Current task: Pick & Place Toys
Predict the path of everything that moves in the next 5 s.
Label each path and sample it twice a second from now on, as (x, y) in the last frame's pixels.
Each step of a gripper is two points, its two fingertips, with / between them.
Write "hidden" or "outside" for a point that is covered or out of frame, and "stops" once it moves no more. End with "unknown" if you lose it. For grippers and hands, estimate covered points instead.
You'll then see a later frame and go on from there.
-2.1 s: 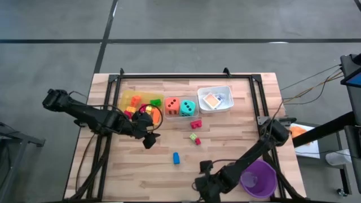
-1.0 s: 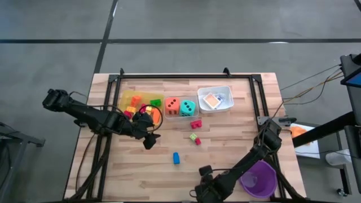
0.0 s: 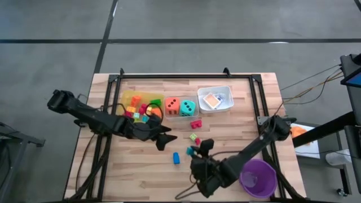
small teal block: (190, 151) (187, 144) (183, 137) (182, 134) (181, 133) (171, 124) (156, 110) hidden hidden hidden hidden
robot's left gripper: (171, 130)/(176, 137) (182, 134)/(186, 141) (183, 132)/(187, 139) (185, 134)/(186, 136) (185, 134)/(186, 137) (176, 128)/(177, 130) (151, 108)/(153, 109) (143, 98)/(146, 98) (145, 102)/(148, 103) stops
robot's right gripper: (191, 153)/(191, 148) (187, 138)/(189, 133) (182, 139)/(183, 134) (182, 137)/(183, 133) (180, 141)/(183, 130) (184, 148)/(190, 133) (192, 154)/(200, 140) stops

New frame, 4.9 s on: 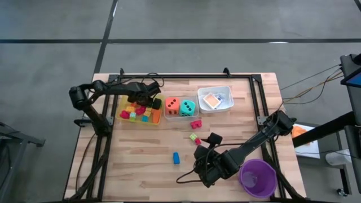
robot's left gripper: (146, 104)/(148, 105) (145, 104)/(150, 106) (141, 104)/(151, 107) (141, 103)/(151, 106) (152, 127)/(158, 135) (163, 148)/(171, 156) (168, 146)/(178, 152) (170, 152)/(181, 157) (168, 154)/(179, 159) (170, 154)/(176, 157) (170, 154)/(174, 156)
robot's right gripper: (195, 153)/(201, 140) (195, 153)/(201, 140) (195, 154)/(201, 140) (195, 154)/(201, 141) (195, 154)/(201, 140) (199, 150)/(206, 137) (203, 150)/(210, 137) stops

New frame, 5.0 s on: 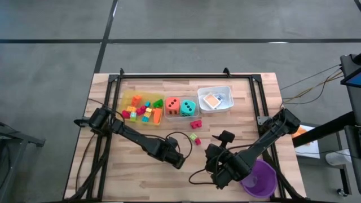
long blue block: hidden hidden (171, 139) (164, 126) hidden hidden hidden hidden hidden (152, 116) (154, 116)
robot's left gripper: (170, 154)/(174, 156) (172, 149)/(176, 152) (170, 140)/(173, 143) (164, 126)/(168, 129) (151, 108)/(155, 111) (139, 102)/(143, 104) (138, 108)/(141, 110) (143, 111)/(146, 114) (146, 114)/(147, 117) (150, 115)/(150, 119) (153, 115)/(154, 119)
robot's right gripper: (206, 150)/(212, 136) (206, 150)/(212, 136) (205, 150)/(212, 136) (205, 150)/(212, 136) (205, 150)/(212, 137) (204, 150)/(211, 137) (203, 151)/(210, 137) (201, 149)/(208, 135) (199, 147)/(205, 134) stops

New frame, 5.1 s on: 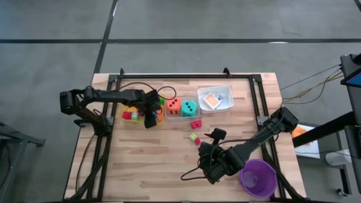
robot's left gripper: (153, 116)/(154, 120) (152, 121)/(154, 124) (152, 121)/(154, 124) (152, 120)/(154, 124) (150, 118)/(153, 125) (150, 114)/(154, 122) (150, 116)/(156, 124) (162, 122)/(166, 132) stops

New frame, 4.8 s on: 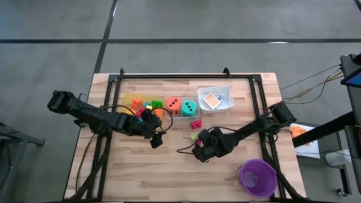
small red block: (197, 142) (197, 143) (193, 144) (190, 146) (186, 147) (185, 144) (185, 141) (184, 140) (182, 139) stops
robot's left gripper: (162, 122)/(166, 132) (163, 122)/(166, 132) (163, 122)/(167, 132) (169, 127)/(172, 137) (176, 137)/(176, 146) (179, 134)/(181, 141) (180, 135)/(182, 143) (183, 134)/(185, 141) (183, 134)/(185, 141) (184, 137)/(185, 140) (183, 138)/(184, 141)
robot's right gripper: (196, 144)/(204, 136) (195, 144)/(200, 140) (195, 143)/(196, 141) (191, 150)/(192, 147) (185, 149)/(186, 146) (184, 143)/(184, 140) (185, 142)/(185, 140) (184, 140)/(185, 137) (183, 140)/(183, 137) (181, 139)/(182, 136) (180, 140)/(182, 133)

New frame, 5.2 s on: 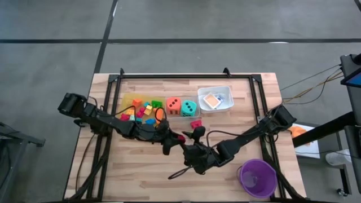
small red block: (180, 138) (165, 122) hidden hidden hidden hidden hidden hidden hidden hidden (144, 123)
robot's left gripper: (183, 138)/(184, 141) (173, 123)/(175, 127) (148, 114)/(152, 117) (140, 117)/(143, 119) (140, 119)/(144, 121) (143, 120)/(147, 122) (142, 118)/(145, 120) (143, 120)/(147, 123) (143, 120)/(147, 123) (143, 121)/(148, 124) (140, 120)/(149, 126)
robot's right gripper: (180, 142)/(182, 132) (179, 147)/(182, 135) (179, 148)/(182, 135) stops

